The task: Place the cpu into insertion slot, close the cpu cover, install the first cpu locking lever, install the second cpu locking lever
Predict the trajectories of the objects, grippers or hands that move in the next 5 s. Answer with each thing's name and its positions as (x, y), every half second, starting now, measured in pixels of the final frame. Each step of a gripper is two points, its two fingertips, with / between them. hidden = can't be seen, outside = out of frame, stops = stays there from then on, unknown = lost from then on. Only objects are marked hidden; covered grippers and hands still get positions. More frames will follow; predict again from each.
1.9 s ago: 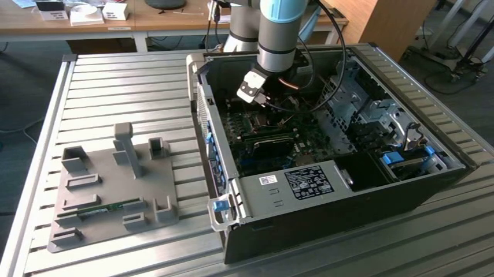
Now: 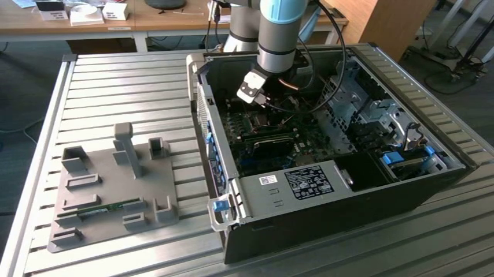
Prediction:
gripper: (271, 127)/(265, 114) (271, 127)/(265, 114) (271, 127)/(265, 113) (272, 126)/(265, 112) (272, 124)/(265, 110) (273, 122)/(266, 108) (273, 119)/(266, 105) stops

